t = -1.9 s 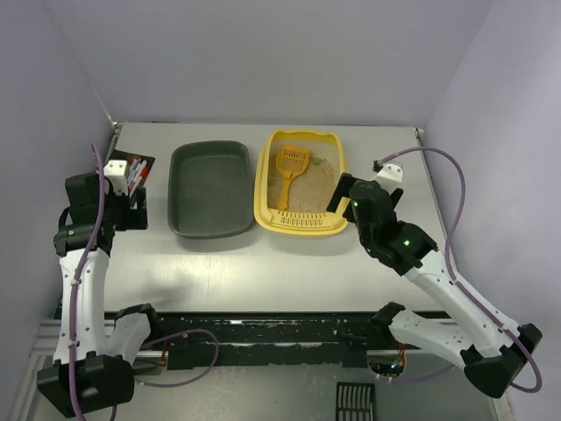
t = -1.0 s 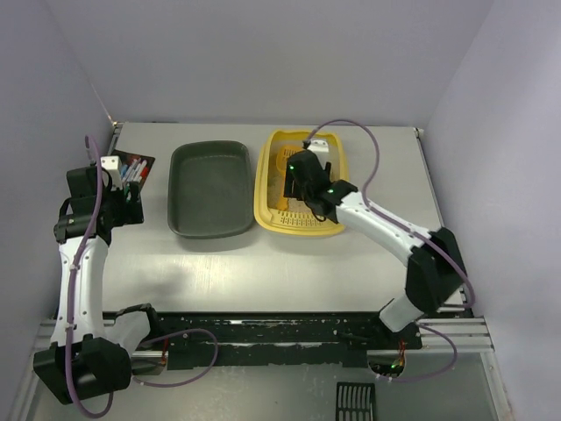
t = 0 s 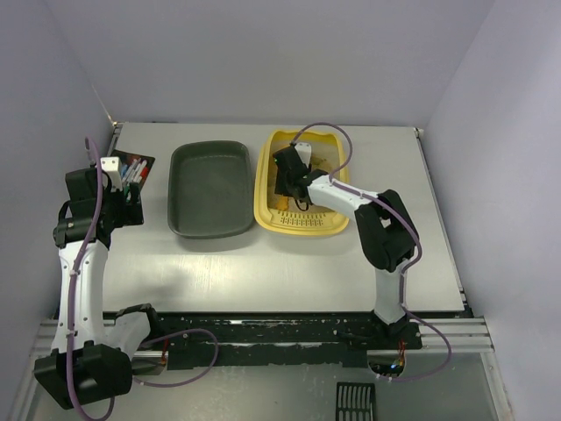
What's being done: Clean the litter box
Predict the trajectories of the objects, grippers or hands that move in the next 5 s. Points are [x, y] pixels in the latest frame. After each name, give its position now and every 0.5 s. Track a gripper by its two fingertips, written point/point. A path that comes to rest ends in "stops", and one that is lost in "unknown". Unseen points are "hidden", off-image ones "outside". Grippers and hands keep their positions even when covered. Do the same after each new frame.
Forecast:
left gripper: [110, 184]/[134, 183] [110, 184]/[134, 183] [144, 161]/[165, 172] [177, 137]/[195, 161] [210, 113]/[226, 149] [251, 126]/[268, 167] [268, 129]/[281, 168] [273, 128]/[285, 165] [278, 142]/[286, 161] [283, 156]/[286, 162] [277, 149]/[280, 153]
right gripper: [277, 193]/[290, 196] [277, 196]/[287, 197] [283, 195]/[292, 197] [289, 195]/[298, 197] [295, 195]/[304, 196] [298, 205]/[307, 206] [299, 210]/[308, 211] [298, 211]/[306, 212] [296, 213]/[305, 214] [291, 217]/[310, 219] [294, 208]/[315, 219]

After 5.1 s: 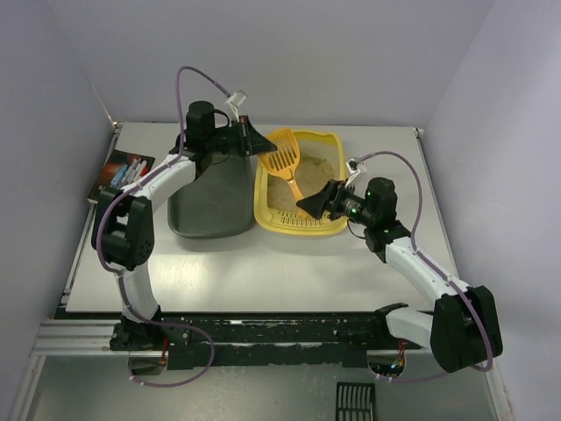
orange litter scoop: [285, 162] [287, 165] [288, 162] [290, 160] [321, 152] [319, 174] [303, 182] [293, 172] [292, 170] [292, 172] [296, 169]
left gripper: [274, 146]/[277, 149] [276, 151]/[279, 154] [269, 138]/[280, 150] [251, 111]/[283, 145] [229, 80]/[257, 112] [238, 93]/[253, 126] [240, 104]/[256, 136] [242, 119]/[260, 148] stops
right gripper: [296, 203]/[316, 218] [294, 197]/[315, 212] [290, 196]/[311, 209] [293, 193]/[309, 203] [316, 182]/[328, 191] [315, 196]/[326, 201] [302, 202]/[312, 203] [293, 193]/[304, 194] [290, 194]/[300, 195] [282, 201]/[294, 202] [285, 194]/[297, 195]

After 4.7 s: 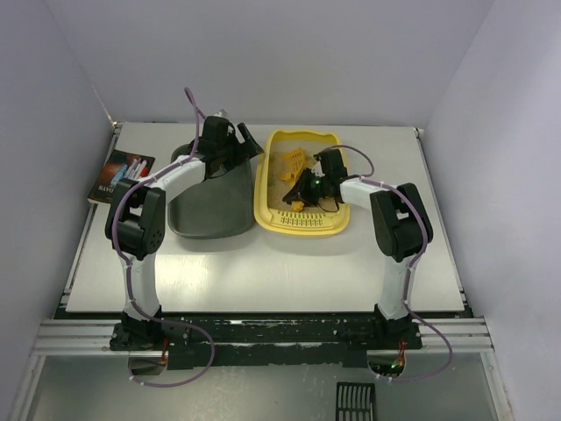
orange litter scoop: [294, 173] [297, 165] [298, 161] [291, 164] [286, 166] [286, 166] [288, 167] [286, 161] stops
right gripper: [283, 199]/[295, 201] [287, 189]/[298, 191] [287, 185]/[299, 186] [282, 191]/[294, 190] [275, 193]/[287, 190] [273, 193]/[285, 191] [277, 194]/[289, 194] [276, 191]/[288, 189] [284, 189]/[295, 185] [286, 191]/[297, 187] [285, 195]/[296, 189]

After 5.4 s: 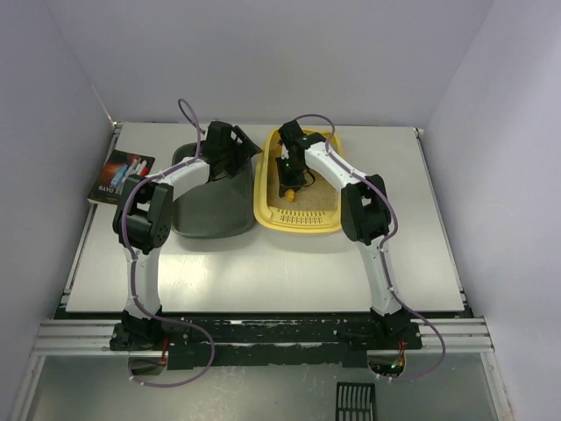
orange litter scoop: [284, 161] [282, 160] [281, 162] [282, 166] [288, 162] [295, 164] [296, 174] [296, 168] [306, 164] [317, 160] [309, 169]
small grey-green clump: hidden hidden hidden hidden hidden [283, 154] [284, 166] [284, 160] [296, 158] [308, 155] [305, 163]
left gripper: [237, 125]/[262, 152] [236, 125]/[261, 151] [234, 125]/[259, 150] [236, 125]/[260, 153] [236, 120]/[257, 150] [232, 110]/[250, 141] [187, 117]/[209, 128] [170, 143]/[192, 147] [170, 155]/[192, 159] [171, 167]/[192, 171] [170, 174]/[190, 178]
right gripper: [280, 196]/[292, 189] [274, 192]/[287, 187] [273, 193]/[286, 191] [271, 194]/[284, 194] [275, 192]/[288, 194] [282, 197]/[294, 200] [282, 206]/[294, 211] [281, 205]/[294, 210] [289, 199]/[301, 206] [296, 193]/[308, 201] [290, 200]/[303, 206]

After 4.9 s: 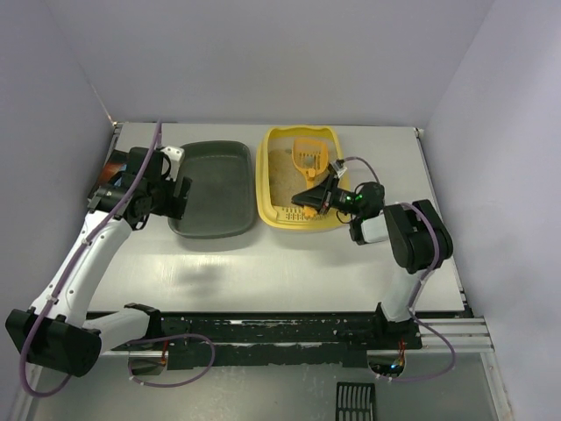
orange litter scoop: [310, 168] [301, 162] [298, 155] [302, 169] [272, 158] [233, 166] [223, 180] [225, 185] [233, 181] [296, 146] [306, 167]
small grey-green clump: [308, 161] [296, 161] [297, 161] [299, 175] [270, 166] hidden hidden hidden hidden [199, 208] [199, 208]
left gripper: [170, 174]/[190, 178] [171, 177]/[191, 181] [173, 180]/[193, 184] [174, 181]/[194, 185] [155, 179]/[176, 181] [99, 159]/[145, 158] [66, 148]/[130, 146] [60, 146]/[125, 145] [64, 134]/[126, 134] [144, 100]/[172, 100] [217, 115]/[238, 115]
right gripper: [291, 199]/[304, 206] [283, 193]/[296, 200] [281, 191]/[294, 197] [286, 205]/[298, 211] [261, 198]/[274, 202] [235, 205]/[247, 204] [234, 218]/[242, 214] [236, 226]/[244, 220] [243, 226]/[251, 220] [299, 197]/[310, 194] [301, 207]/[313, 203]

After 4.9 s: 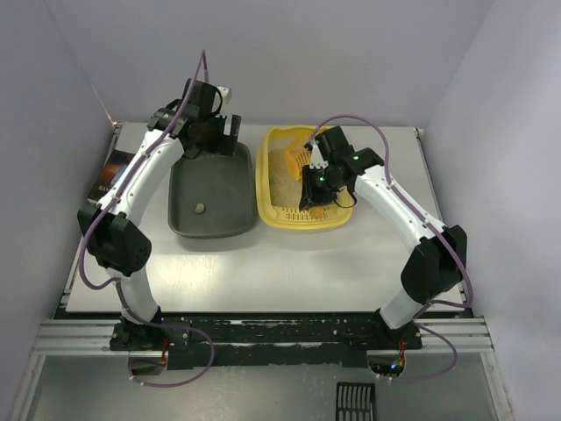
orange litter scoop: [304, 168] [305, 162] [304, 164] [305, 172] [295, 177] [294, 181] [293, 179] [289, 180] [280, 180] [271, 177] [267, 178]
yellow litter box: [303, 177] [303, 177] [303, 177] [303, 177] [303, 177] [303, 177] [303, 177] [301, 178] [296, 180] [291, 182] [288, 181]
left gripper: [216, 114]/[238, 115] [227, 124]/[248, 140] [232, 132]/[254, 165] [227, 132]/[247, 160] [223, 137]/[242, 161] [230, 148]/[246, 167] [243, 145]/[257, 166] [245, 148]/[258, 169] stops
right gripper: [301, 209]/[312, 204] [298, 198]/[310, 193] [297, 195]/[309, 188] [297, 201]/[309, 194] [289, 207]/[301, 199] [289, 210]/[301, 201] [289, 210]/[300, 200] [285, 211]/[297, 200] [275, 210]/[287, 200] [266, 207]/[278, 199] [261, 206]/[275, 199]

